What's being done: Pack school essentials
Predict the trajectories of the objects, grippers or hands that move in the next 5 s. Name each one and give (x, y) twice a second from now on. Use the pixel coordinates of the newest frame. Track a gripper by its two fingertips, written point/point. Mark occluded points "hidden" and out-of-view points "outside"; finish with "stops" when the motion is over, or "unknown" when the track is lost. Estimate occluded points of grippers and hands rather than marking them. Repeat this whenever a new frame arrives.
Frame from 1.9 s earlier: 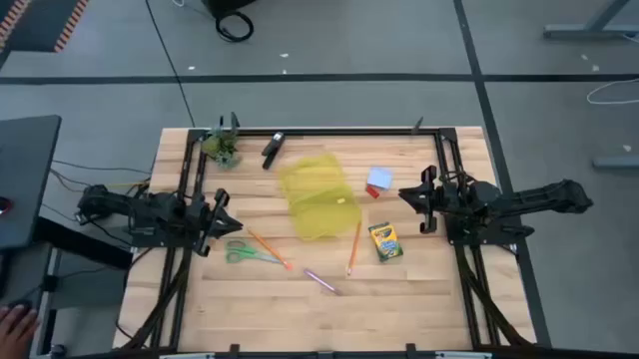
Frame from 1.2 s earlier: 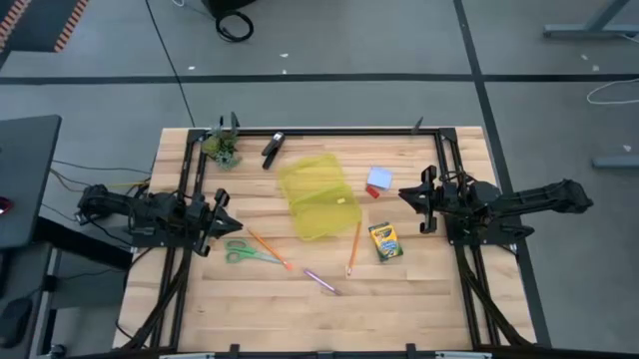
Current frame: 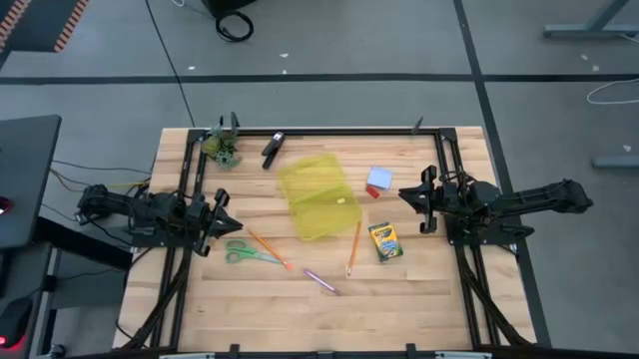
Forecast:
robot's left gripper: (243, 225)/(242, 227) (243, 225)/(242, 227) (245, 229)/(245, 231) (251, 240)/(251, 242) (259, 236)/(259, 240) (272, 239)/(271, 245) (285, 248)/(282, 258) (292, 251)/(289, 260) (293, 259)/(289, 267) stops

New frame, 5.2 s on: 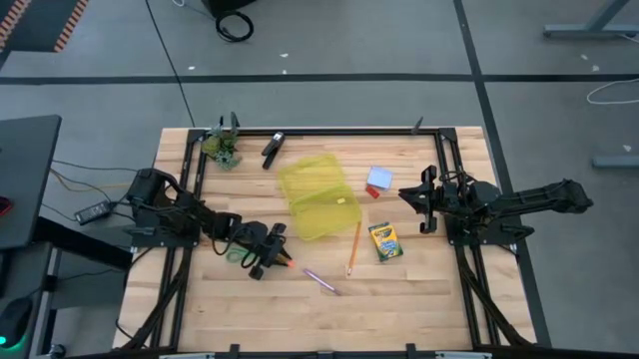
orange pencil with eraser cap: (270, 250) (269, 250) (270, 249) (274, 247) (289, 238) (304, 224) (318, 210) (327, 207) (327, 206) (324, 204) (323, 201)
robot's left gripper: (291, 259)/(289, 266) (289, 260)/(289, 262) (292, 257)/(291, 259) (297, 257)/(296, 259) (314, 247)/(313, 249) (327, 231)/(326, 234) (345, 210)/(345, 212) (352, 202)/(353, 204) (345, 199)/(346, 201) (346, 195)/(347, 197) (343, 189)/(344, 191)

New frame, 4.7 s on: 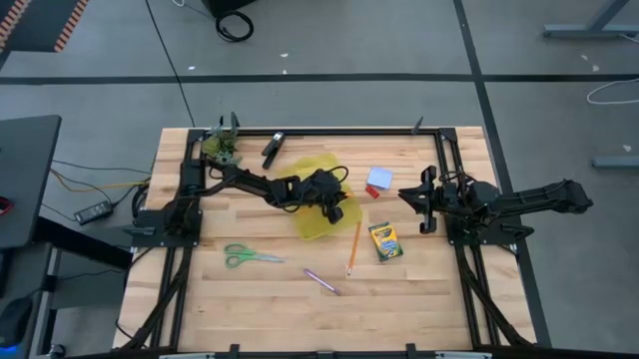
robot's left gripper: (346, 194)/(346, 196) (343, 189)/(345, 192) (343, 188)/(345, 192) (343, 192)/(346, 197) (352, 202)/(355, 208) (352, 212)/(356, 217) (355, 225)/(359, 228) (370, 240)/(373, 242) (368, 248)/(372, 251) (359, 246)/(368, 252) (354, 243)/(361, 247)

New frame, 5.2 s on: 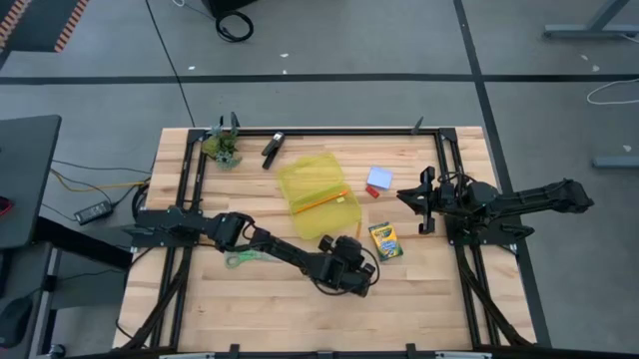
robot's left gripper: (354, 244)/(360, 247) (354, 253)/(356, 254) (356, 252)/(357, 253) (359, 253)/(359, 253) (358, 249)/(359, 250) (359, 244)/(365, 250) (368, 238)/(373, 246) (368, 237)/(371, 244) (359, 234)/(360, 241) (359, 248)/(359, 251) (354, 250)/(354, 251)

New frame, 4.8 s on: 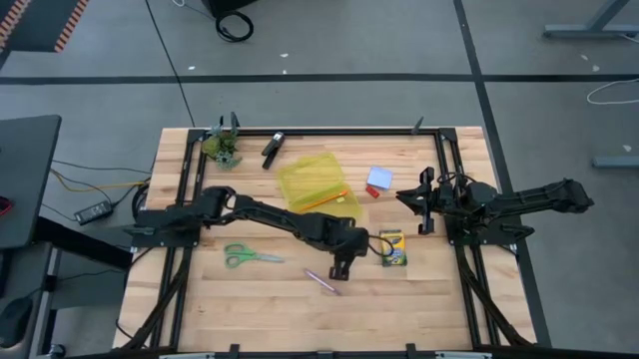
plain orange pencil: (353, 253) (353, 253) (353, 253) (353, 253) (353, 253) (356, 253) (353, 255) (349, 251) (340, 233) (334, 226) (327, 218)
robot's left gripper: (354, 254)/(354, 255) (353, 241)/(354, 242) (352, 247)/(355, 252) (354, 249)/(360, 258) (353, 250)/(358, 260) (351, 257)/(353, 261) (352, 258)/(352, 259) (353, 248)/(354, 249) (345, 229)/(345, 231) (334, 218)/(335, 219) (328, 206)/(329, 208)

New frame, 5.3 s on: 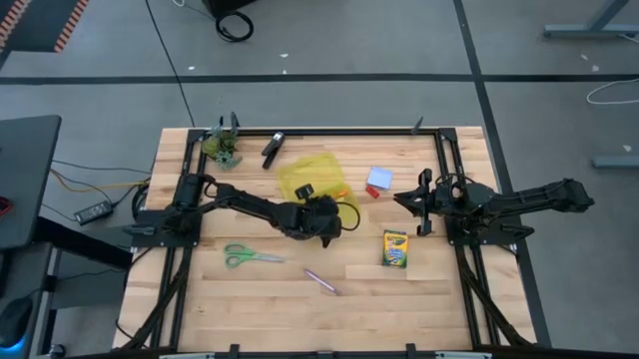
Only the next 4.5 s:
robot's left gripper: (325, 202)/(328, 207) (329, 208)/(331, 214) (324, 238)/(324, 243) (281, 248)/(281, 253) (259, 248)/(259, 250) (247, 241)/(248, 245) (233, 255)/(234, 265) (221, 256)/(223, 267) (225, 251)/(225, 260) (236, 245)/(239, 254)

